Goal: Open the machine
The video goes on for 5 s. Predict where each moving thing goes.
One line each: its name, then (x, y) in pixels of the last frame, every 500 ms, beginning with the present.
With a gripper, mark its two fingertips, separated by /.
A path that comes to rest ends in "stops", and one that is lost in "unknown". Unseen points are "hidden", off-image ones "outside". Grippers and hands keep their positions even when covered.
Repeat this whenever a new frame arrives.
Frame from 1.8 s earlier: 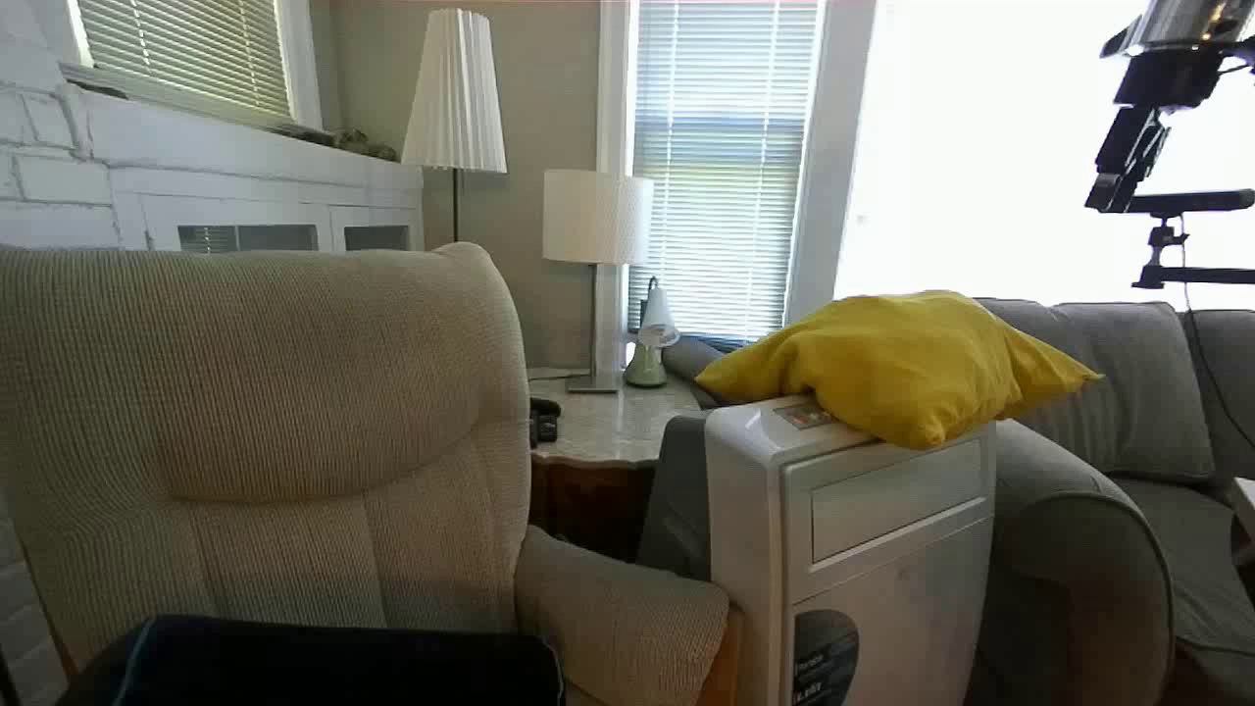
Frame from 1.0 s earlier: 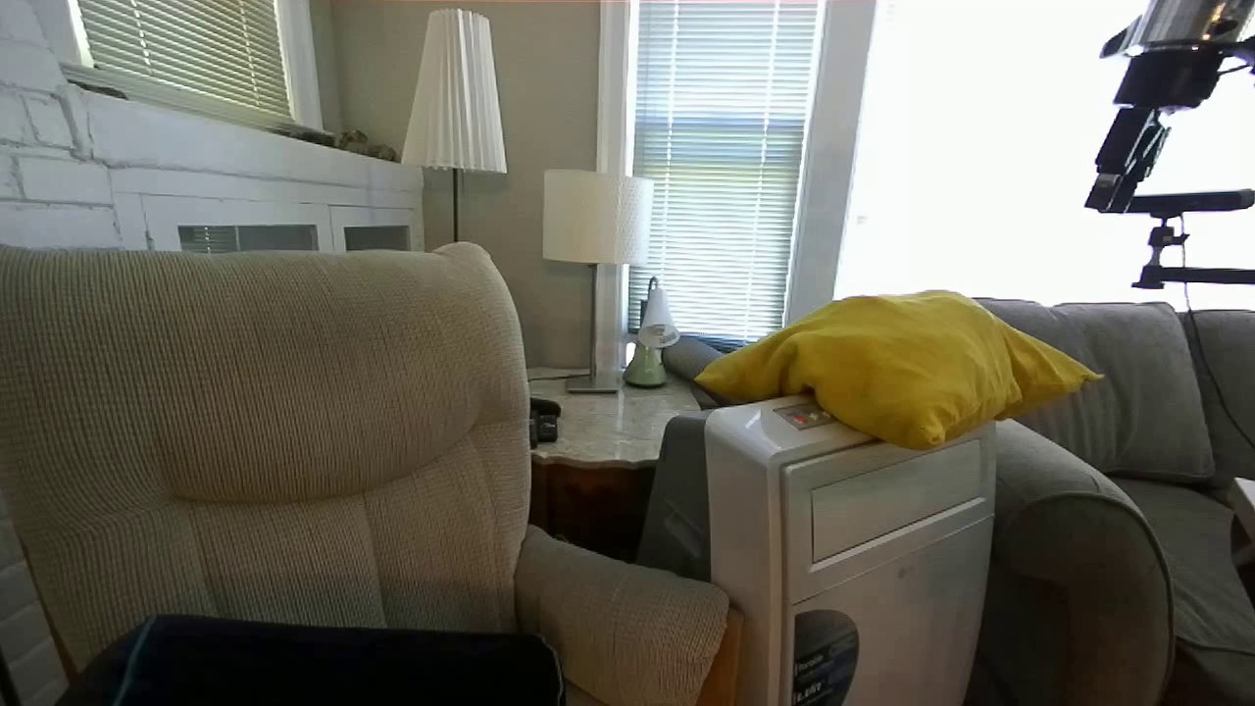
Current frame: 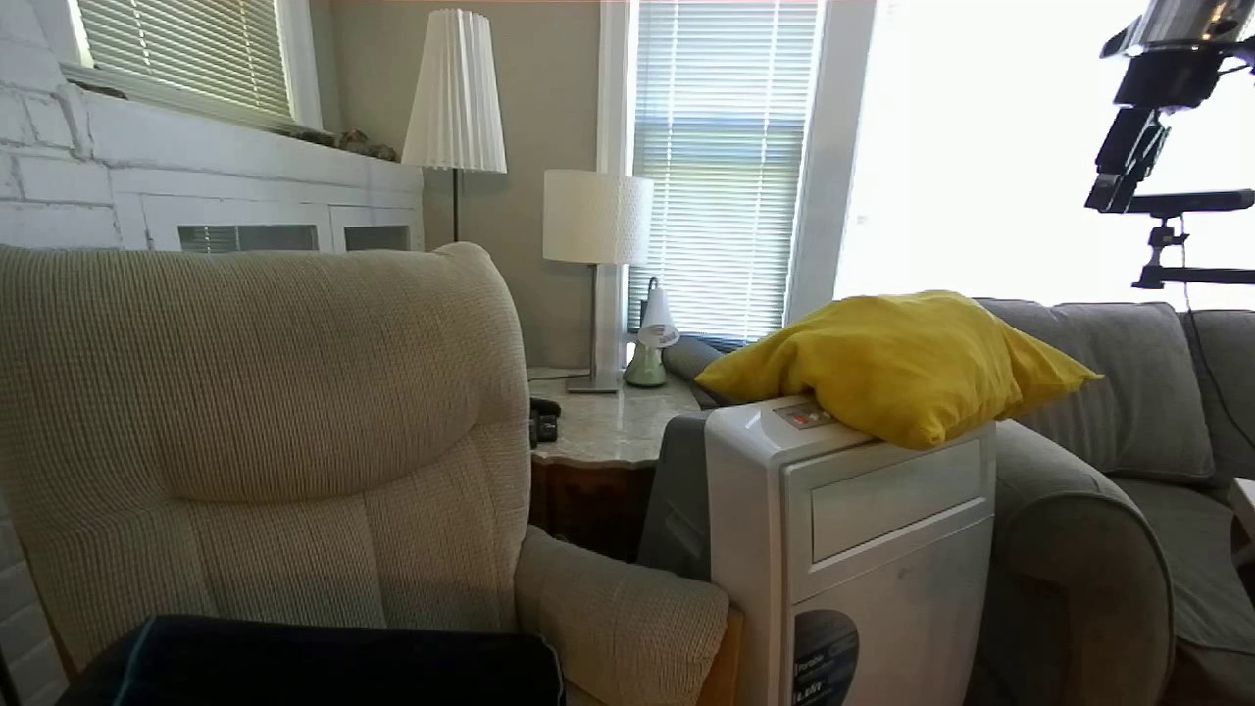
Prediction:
gripper: (1113, 213)/(1095, 211) (1110, 212)/(1093, 210) (1073, 208)/(1067, 205) (1014, 204)/(1025, 196) (960, 191)/(994, 189) (925, 184)/(977, 195) (925, 184)/(976, 195) (903, 166)/(963, 195) (873, 164)/(945, 206) (852, 196)/(922, 238) (843, 242)/(915, 281)

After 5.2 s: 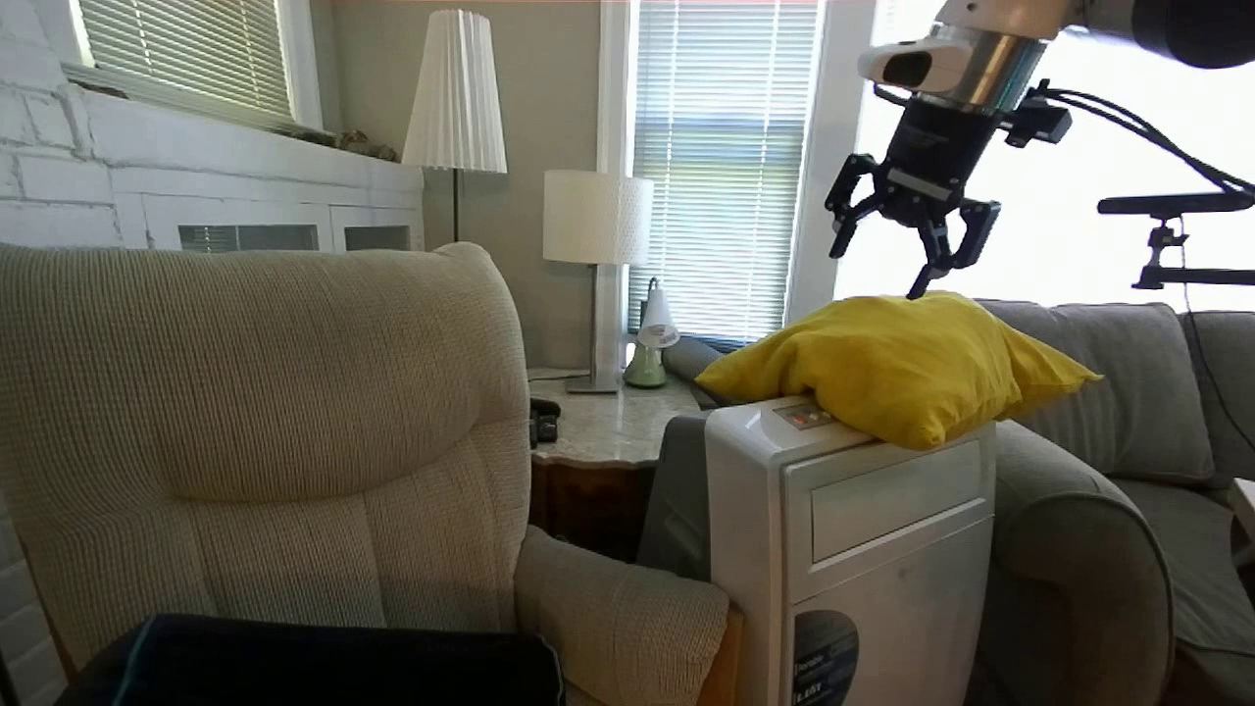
gripper: (837, 257)/(907, 296) (818, 280)/(879, 320) (808, 303)/(864, 343) (808, 315)/(863, 356) (809, 315)/(863, 356) (813, 331)/(867, 373) (814, 371)/(847, 396) (801, 389)/(804, 392) (794, 398)/(794, 398) (805, 400)/(805, 400) (807, 407)/(808, 407)

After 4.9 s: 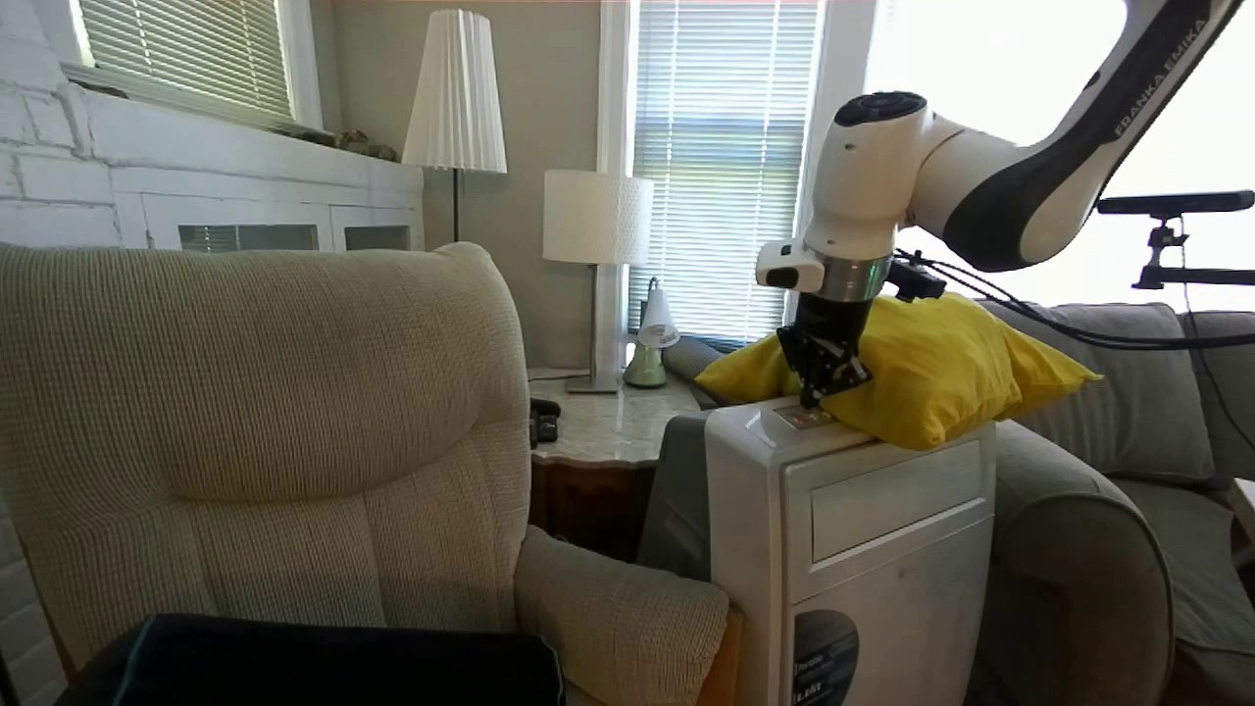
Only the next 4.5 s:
gripper: (807, 406)/(807, 406) (809, 414)/(809, 414) (807, 414)/(808, 415) (802, 413)/(803, 414) (802, 417)/(803, 417) (801, 416)/(801, 416) (793, 375)/(793, 376) (823, 327)/(851, 348) (857, 266)/(907, 292) (862, 248)/(910, 272)

